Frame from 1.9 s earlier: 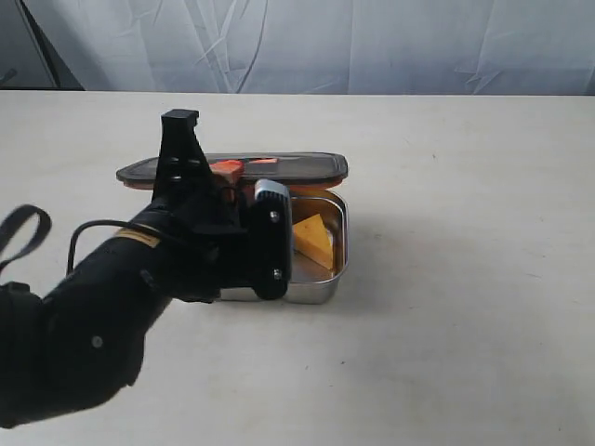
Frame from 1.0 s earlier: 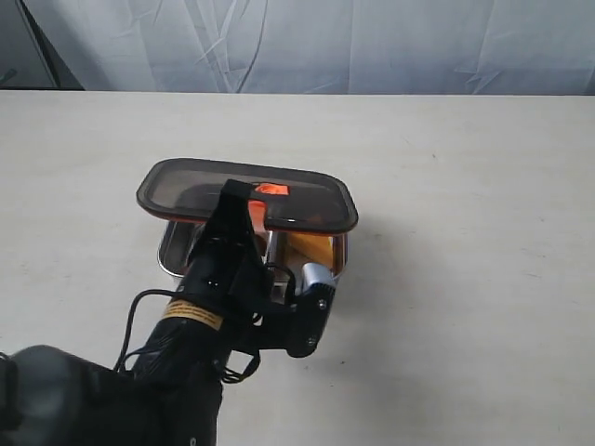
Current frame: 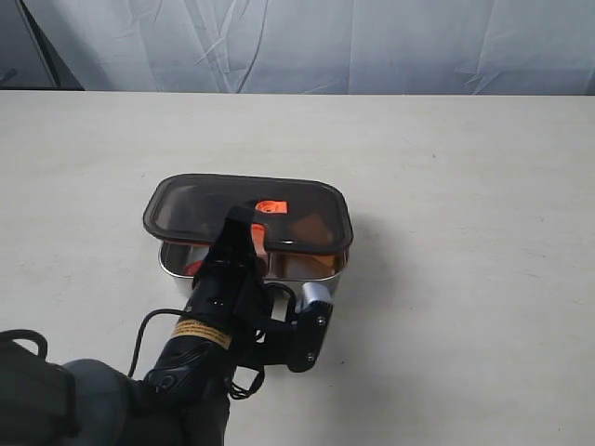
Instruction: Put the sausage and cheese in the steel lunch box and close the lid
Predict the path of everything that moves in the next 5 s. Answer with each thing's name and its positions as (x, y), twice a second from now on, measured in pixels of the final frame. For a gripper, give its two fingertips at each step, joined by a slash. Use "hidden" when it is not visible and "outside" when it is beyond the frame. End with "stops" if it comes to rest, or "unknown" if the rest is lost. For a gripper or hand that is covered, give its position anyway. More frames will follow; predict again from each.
dark translucent lid with orange valve: (248, 213) (251, 225) (251, 230) stops
robot's left gripper: (255, 225)/(253, 238) (260, 239)/(257, 259) (261, 226)/(256, 267) (257, 223)/(251, 265) (272, 244)/(263, 286) (288, 260)/(276, 301) (267, 292)/(268, 293) (241, 187)/(241, 187) (198, 79)/(199, 79) (153, 30)/(153, 31) (136, 58)/(136, 58)

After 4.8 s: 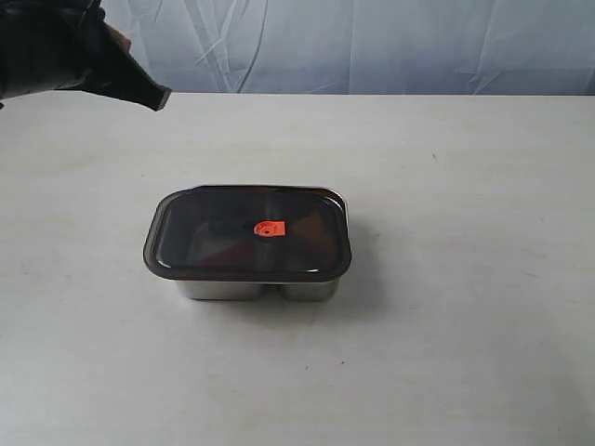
robot's left gripper: (121, 51)/(121, 51) (259, 64)/(259, 65) (289, 182)/(289, 182) (109, 237)/(110, 237) (142, 263)/(142, 263) (160, 264)/(161, 265) (140, 268)/(140, 268) (134, 279)/(135, 279) (142, 278)/(143, 278) (142, 269)/(143, 269) (157, 202)/(157, 202)

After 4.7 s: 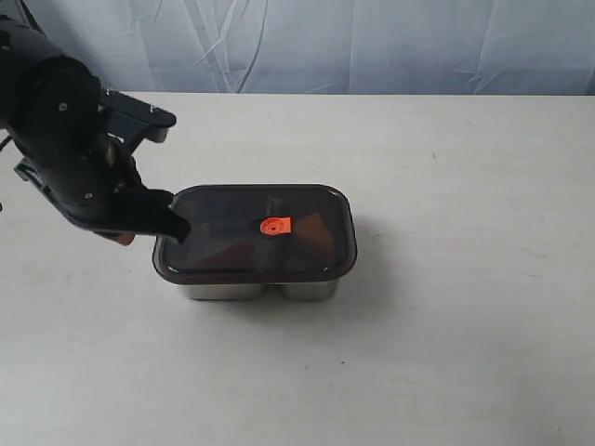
robot's left gripper: (132, 240)/(133, 241) (163, 208)/(163, 208) (141, 248)/(142, 249) (146, 303)/(146, 303) (167, 300)/(167, 300) (155, 302)/(155, 302) (148, 228)/(148, 228) (132, 231)/(133, 231) (138, 268)/(138, 268) (145, 265)/(145, 265) (149, 266)/(149, 266)
robot's right gripper: outside (523, 250)/(523, 250) (389, 228)/(389, 228) (378, 218)/(378, 218) (376, 216)/(376, 216) (377, 214)/(377, 214) (371, 217)/(371, 217) (349, 241)/(349, 241) stops

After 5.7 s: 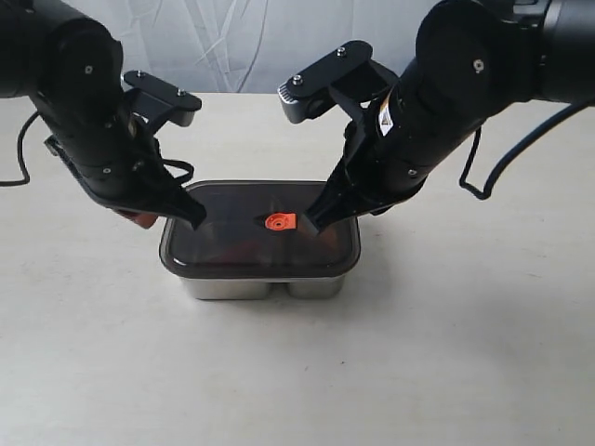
robot's left gripper: (152, 226)/(152, 226) (188, 214)/(189, 214) (192, 243)/(193, 243) (191, 248)/(191, 248) (189, 261)/(189, 261) (188, 237)/(189, 238) (159, 97)/(160, 97) (74, 119)/(75, 119) (67, 117)/(68, 117) stops
robot's right gripper: (349, 207)/(349, 207) (340, 208)/(340, 208) (325, 242)/(325, 242) (325, 252)/(325, 252) (325, 253)/(325, 253) (329, 238)/(329, 238) (388, 150)/(388, 150) (470, 187)/(470, 187) (474, 188)/(474, 188) (528, 148)/(528, 148) outside

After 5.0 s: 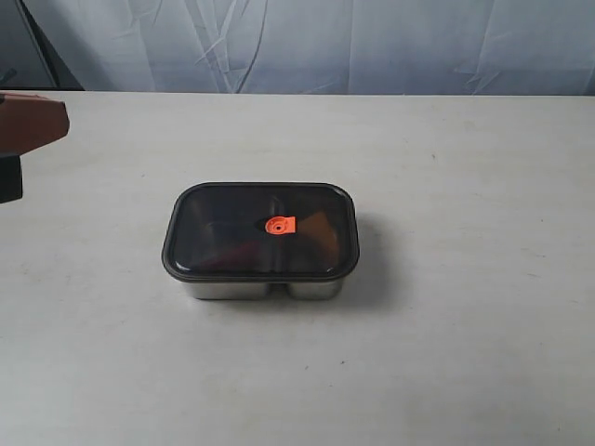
robot's left gripper: (67, 117)/(67, 117) (67, 117)/(67, 117) (67, 116)/(67, 116) (67, 116)/(67, 116) outside outside outside outside outside stops

